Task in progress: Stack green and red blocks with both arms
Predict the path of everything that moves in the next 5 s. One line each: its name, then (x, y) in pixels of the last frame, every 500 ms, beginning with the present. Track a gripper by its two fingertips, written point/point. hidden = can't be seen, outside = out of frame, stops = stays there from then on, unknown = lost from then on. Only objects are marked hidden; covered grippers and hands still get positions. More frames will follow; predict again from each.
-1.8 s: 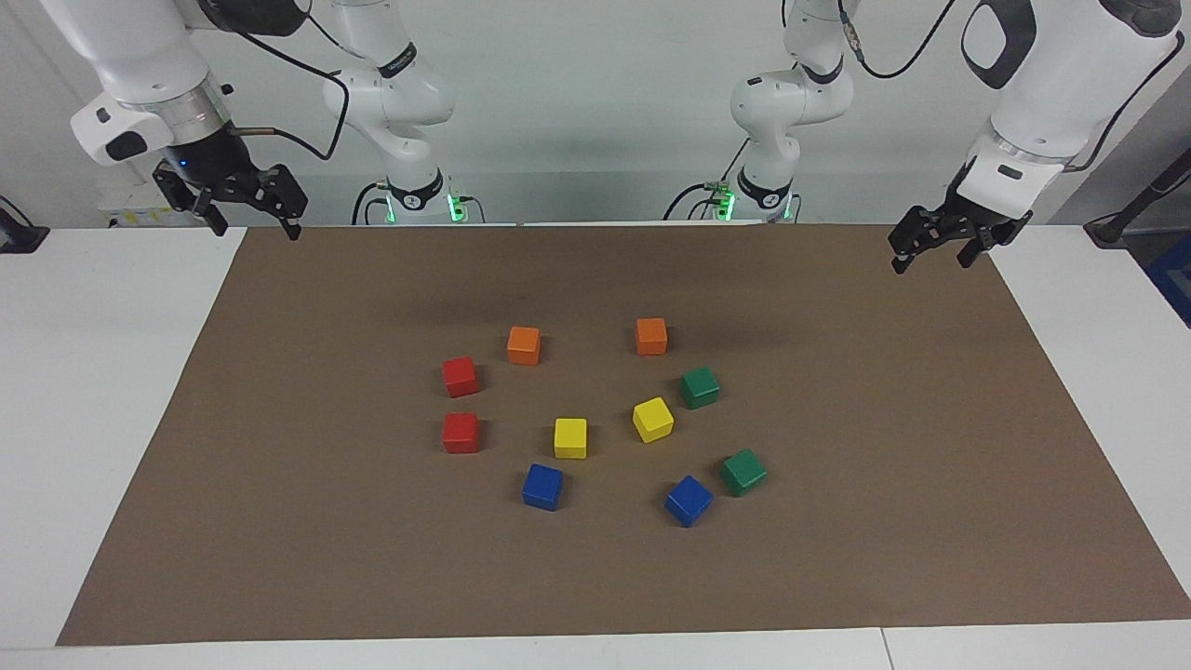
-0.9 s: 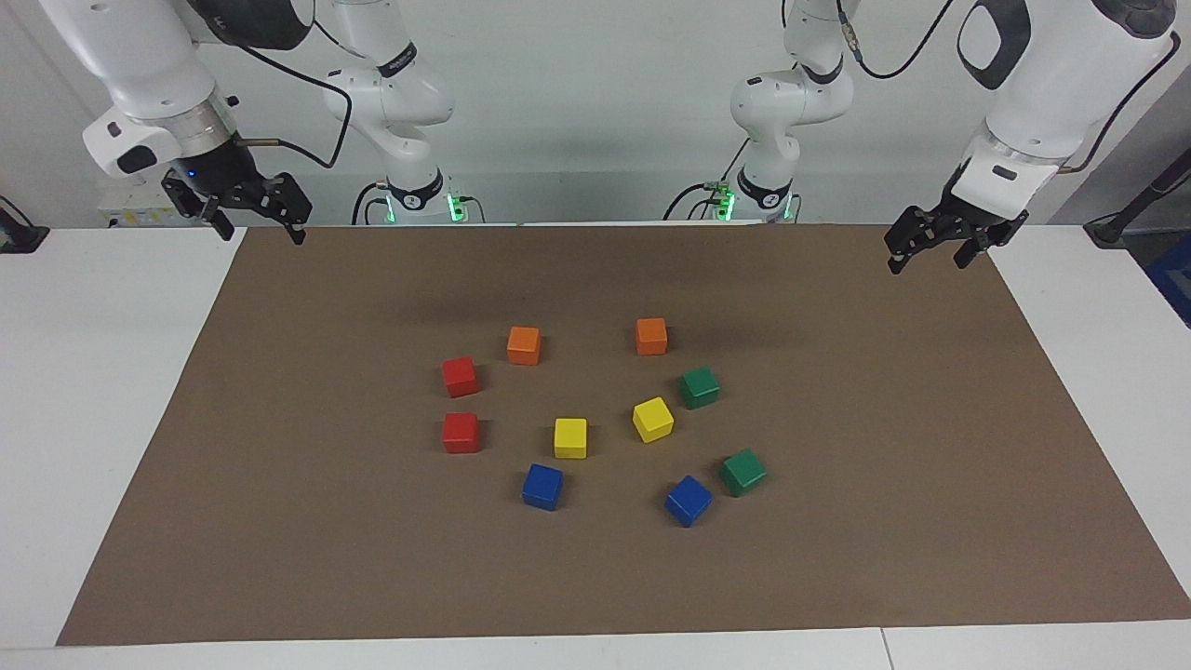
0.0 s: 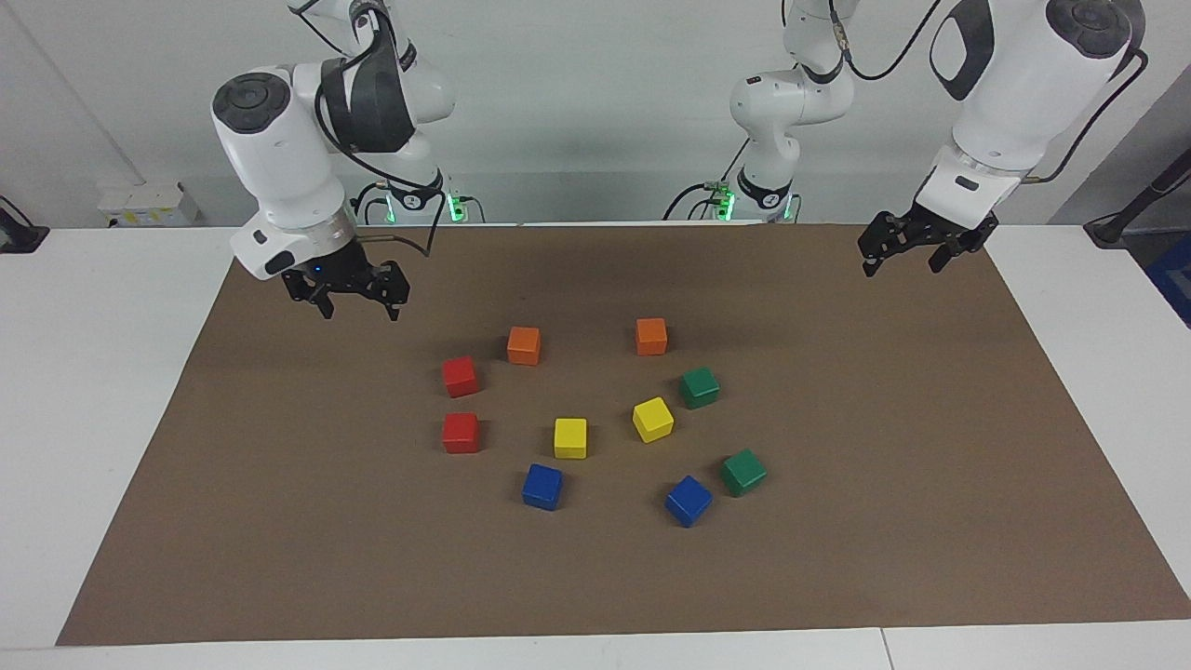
green cube: (700, 387) (700, 387) (700, 387) (700, 387) (700, 387) (700, 387) (700, 387) (700, 387) (700, 387) (702, 389) (793, 385)
robot's left gripper: (872, 271)/(933, 267) (875, 271)/(936, 266) (822, 295)/(879, 286) (770, 349)/(824, 339) (759, 376)/(808, 362) (691, 401)/(735, 382) (689, 403)/(732, 384) (679, 400)/(722, 382) (678, 398)/(718, 382) (682, 392)/(708, 383) (785, 380)/(813, 376)
robot's right gripper: (331, 314)/(392, 316) (359, 340)/(417, 342) (396, 364)/(452, 366) (427, 372)/(481, 367) (429, 379)/(481, 370) (424, 378)/(477, 370) (424, 376)/(477, 368) (425, 376)/(477, 368) (428, 377)/(478, 369) (430, 378)/(480, 370) (437, 385)/(478, 378)

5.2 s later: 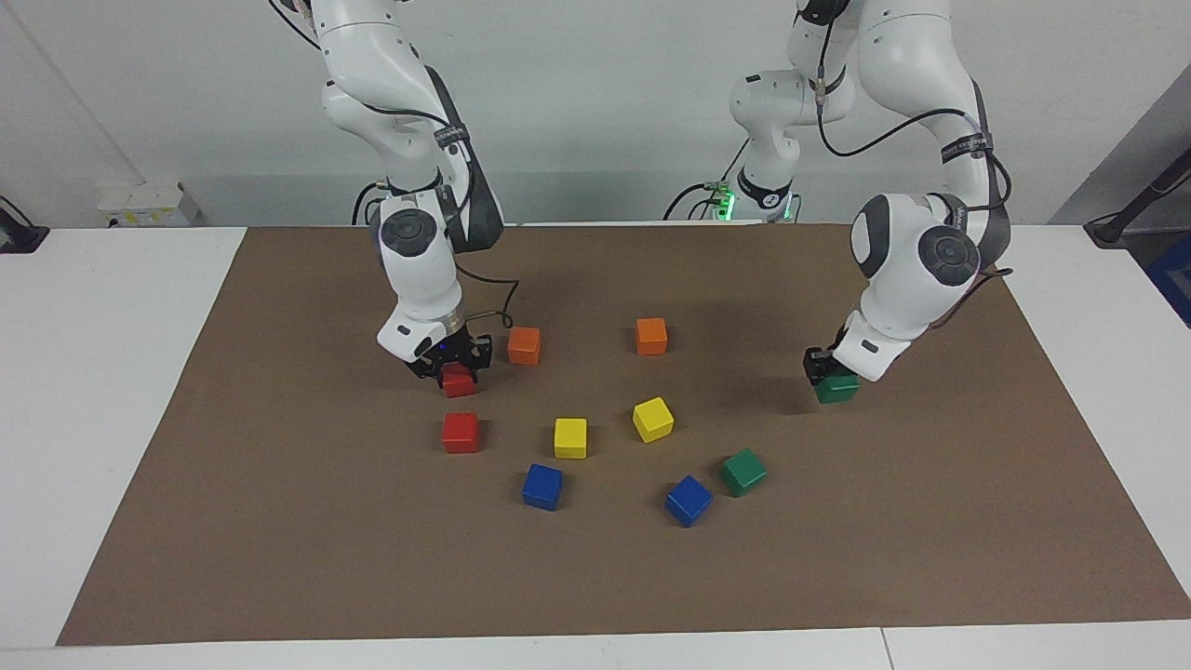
red cube: (458, 378) (425, 376) (317, 384) (323, 396) (327, 402) (331, 404) stops
green cube: (836, 383) (840, 387) (856, 397) stops
robot's left gripper: (815, 382)/(843, 378) (820, 387)/(848, 384) (838, 393)/(866, 392) (835, 396)/(863, 396) (835, 399)/(862, 398) (838, 398)/(882, 395) (834, 411)/(882, 402) (763, 444)/(807, 423) (742, 475)/(779, 445) (729, 484)/(767, 453) (735, 490)/(774, 460)
robot's right gripper: (443, 385)/(473, 380) (412, 381)/(443, 378) (299, 385)/(331, 386) (308, 401)/(340, 400) (312, 407)/(344, 404) (314, 407)/(345, 404) (315, 409)/(346, 405) (315, 409)/(346, 406) (315, 409)/(347, 406) (319, 409)/(350, 405) (304, 407)/(358, 402)

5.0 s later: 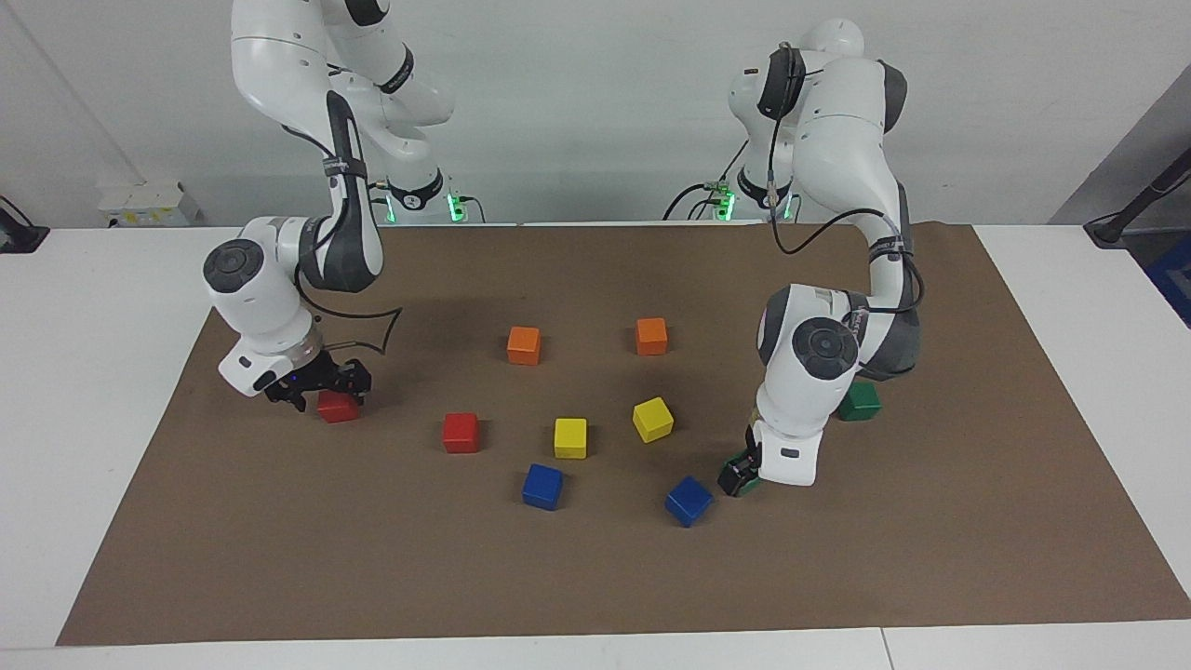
green cube: (742, 471) (741, 475) (737, 473) (766, 450) (859, 403) (893, 392) (887, 391) (881, 391) stops
robot's left gripper: (735, 491)/(774, 461) (731, 495)/(770, 466) (727, 491)/(756, 470) (746, 467)/(772, 453) (841, 403)/(874, 398) (879, 399)/(909, 399) (866, 398)/(896, 399) (859, 399)/(889, 400) (859, 398)/(888, 398) (842, 395)/(892, 394) (851, 396)/(902, 396)
robot's right gripper: (304, 407)/(358, 401) (330, 387)/(389, 383) (416, 394)/(474, 378) (435, 422)/(483, 392) (437, 425)/(481, 394) (382, 421)/(438, 408) (376, 410)/(435, 410) (406, 430)/(463, 429) (427, 437)/(483, 435) stops

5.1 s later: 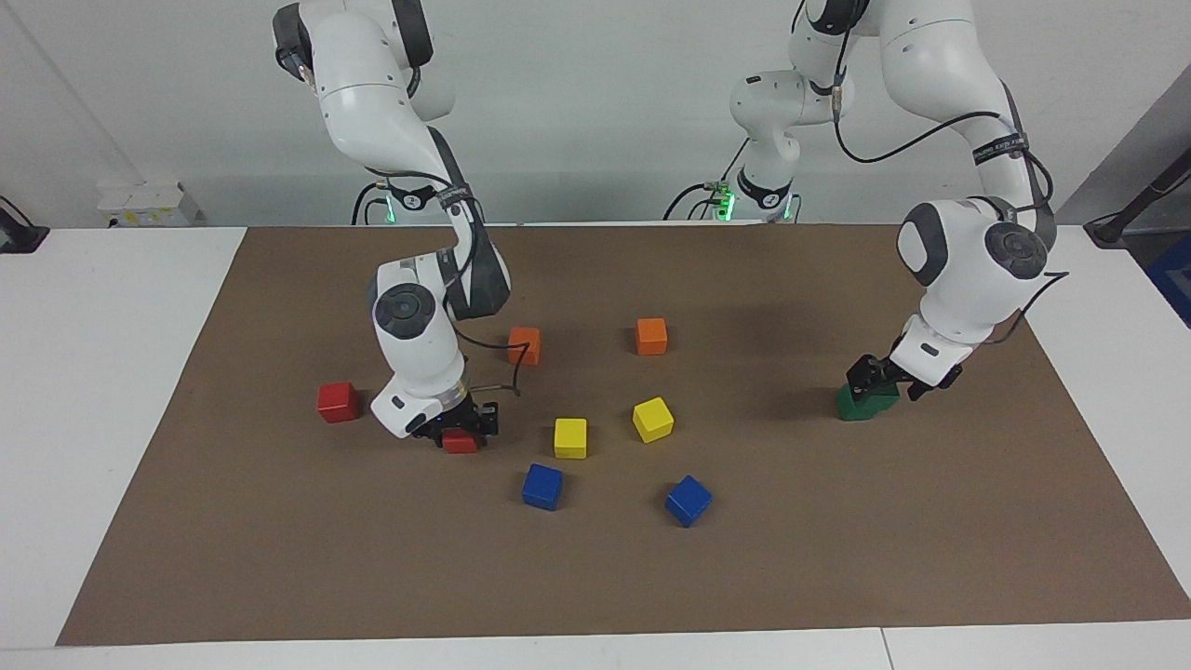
red cube: (460, 432) (439, 424) (377, 412) (332, 398) (320, 390) stops
robot's left gripper: (858, 397)/(911, 396) (891, 378)/(946, 376) (897, 325)/(955, 323) (888, 316)/(944, 314) (870, 305)/(926, 301) (863, 301)/(918, 296) (859, 300)/(914, 296) stops
robot's right gripper: (440, 443)/(482, 442) (425, 435)/(457, 435) (321, 425)/(356, 423) (303, 410)/(336, 408) (315, 397)/(348, 394) stops

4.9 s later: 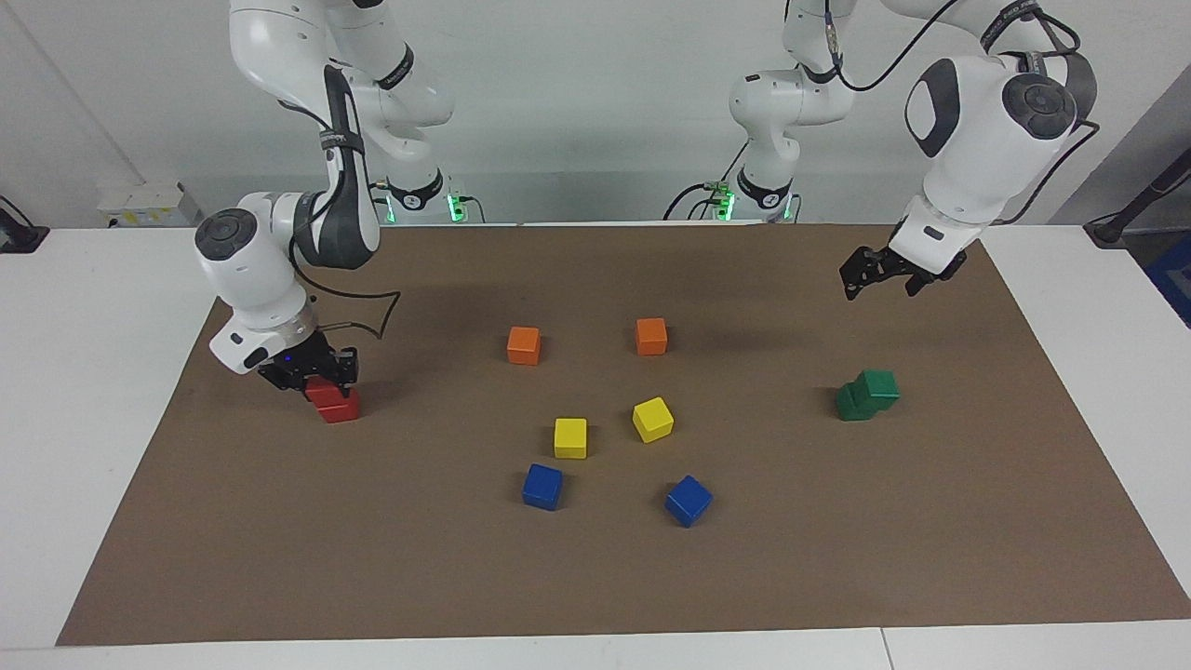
robot's right gripper: (313, 397)/(344, 394) (309, 396)/(347, 393) (304, 397)/(350, 392) (311, 397)/(370, 392) (273, 356)/(340, 351) (244, 241)/(314, 240) (248, 231)/(316, 230) (246, 227)/(312, 226) (235, 226)/(301, 227) (224, 226)/(292, 229) (220, 227)/(287, 231)

